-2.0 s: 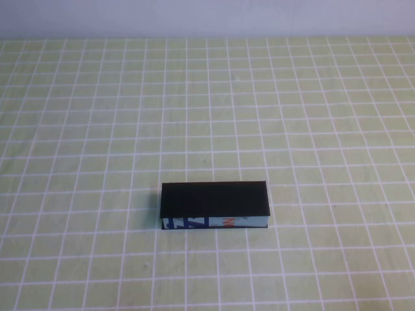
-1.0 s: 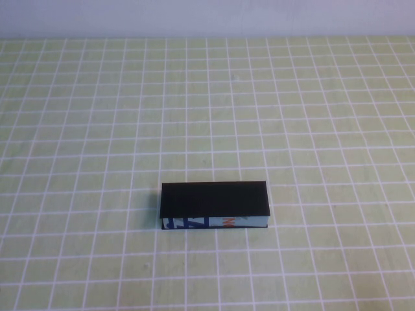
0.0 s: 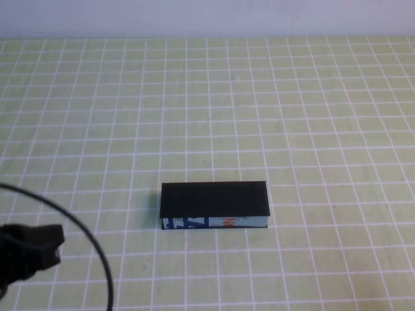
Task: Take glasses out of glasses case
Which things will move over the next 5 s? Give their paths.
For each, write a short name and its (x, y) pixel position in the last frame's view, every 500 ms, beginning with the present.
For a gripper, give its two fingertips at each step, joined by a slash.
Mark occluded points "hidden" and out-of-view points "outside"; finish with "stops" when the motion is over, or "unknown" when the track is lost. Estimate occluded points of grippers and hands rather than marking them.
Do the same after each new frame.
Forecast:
robot's left gripper: (58, 237)/(58, 237) (156, 170)/(156, 170) (179, 173)/(179, 173) (177, 186)/(177, 186) stops
robot's right gripper: outside outside outside outside outside (309, 202)/(309, 202) (226, 237)/(230, 225) (213, 228)/(218, 206) (212, 227)/(216, 205) (216, 231)/(218, 210) (214, 217)/(214, 214)

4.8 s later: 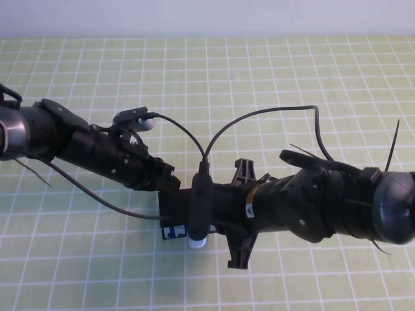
black glasses case with patterned front: (215, 210) (212, 207) (211, 208) (209, 208) (208, 208) (207, 208) (206, 209) (207, 202) (207, 196) (208, 197) (209, 192)
robot's left gripper: (178, 188)/(178, 188) (177, 186)/(177, 186) (145, 137)/(145, 137) (159, 205)/(159, 205) (162, 215)/(162, 215) (165, 208)/(165, 208) (167, 207)/(167, 207) (167, 208)/(167, 208) (167, 207)/(167, 207) (167, 207)/(167, 207) (165, 195)/(165, 195)
robot's right gripper: (215, 220)/(216, 214) (211, 205)/(212, 204) (208, 197)/(208, 196) (208, 197)/(208, 196) (206, 195)/(206, 195) (205, 195)/(205, 194) (188, 206)/(195, 193) (206, 212)/(206, 212) (208, 160)/(208, 160) (209, 172)/(209, 171) (209, 168)/(209, 168)

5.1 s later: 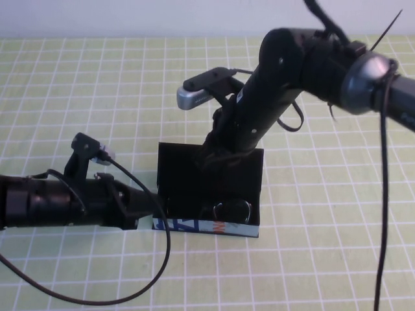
black-framed glasses: (209, 211) (213, 210) (214, 209) (214, 209) (214, 209) (216, 190) (217, 170) (231, 142) (304, 163) (327, 215) (319, 225)
robot's left gripper: (162, 203)/(162, 203) (158, 215)/(158, 215) (159, 217)/(159, 217) (159, 217)/(159, 217) (159, 217)/(159, 217) (159, 217)/(159, 217) (160, 218)/(160, 218) (161, 198)/(161, 198) (154, 170)/(154, 170) (150, 168)/(150, 168) (148, 167)/(148, 167)
robot's right gripper: (210, 167)/(210, 167) (222, 194)/(224, 187) (215, 209)/(215, 193) (212, 205)/(212, 189) (211, 211)/(211, 195) (212, 216)/(212, 201) (210, 201)/(210, 199) (223, 137)/(224, 136) (331, 150)/(332, 149) (318, 211)/(320, 211) (309, 210)/(327, 211)

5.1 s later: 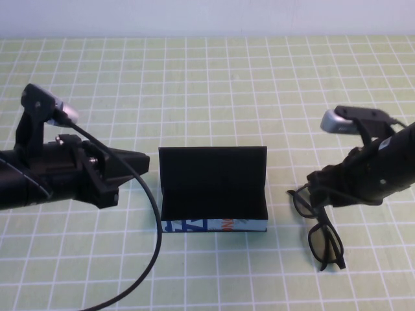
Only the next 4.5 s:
robot's left gripper: (146, 162)/(146, 162) (116, 137)/(116, 137) (46, 207)/(46, 207) (9, 257)/(9, 257) (8, 257)/(8, 257) (8, 257)/(8, 257) (8, 257)/(8, 257) (8, 257)/(8, 257) (9, 257)/(9, 257) outside
robot's right gripper: (313, 201)/(329, 201) (394, 221)/(396, 221) outside outside outside outside outside outside stops

